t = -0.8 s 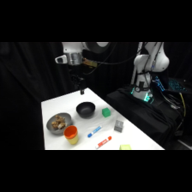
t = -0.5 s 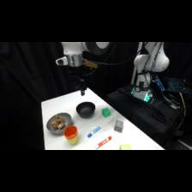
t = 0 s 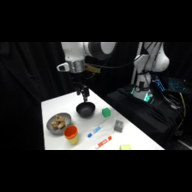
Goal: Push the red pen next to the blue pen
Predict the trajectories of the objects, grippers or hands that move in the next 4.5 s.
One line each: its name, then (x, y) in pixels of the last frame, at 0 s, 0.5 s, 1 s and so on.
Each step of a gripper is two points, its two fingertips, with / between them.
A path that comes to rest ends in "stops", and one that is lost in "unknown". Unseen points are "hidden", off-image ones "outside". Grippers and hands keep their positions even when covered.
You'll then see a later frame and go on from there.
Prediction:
red marker pen: (104, 143) (104, 143) (104, 143) (104, 143) (104, 143) (104, 143) (101, 138) (98, 133) (93, 127) (94, 127)
blue marker pen: (95, 131) (95, 131) (95, 131) (95, 131) (95, 131) (95, 131) (95, 131) (94, 131) (90, 125) (91, 126)
black robot gripper: (85, 101)/(79, 95) (93, 118)/(84, 109) (98, 132)/(88, 121) (104, 145)/(92, 132) (113, 153)/(100, 139) (116, 156)/(104, 143) (111, 153)/(100, 140) (104, 148)/(96, 136) (93, 135)/(89, 126) (88, 119)/(83, 111)

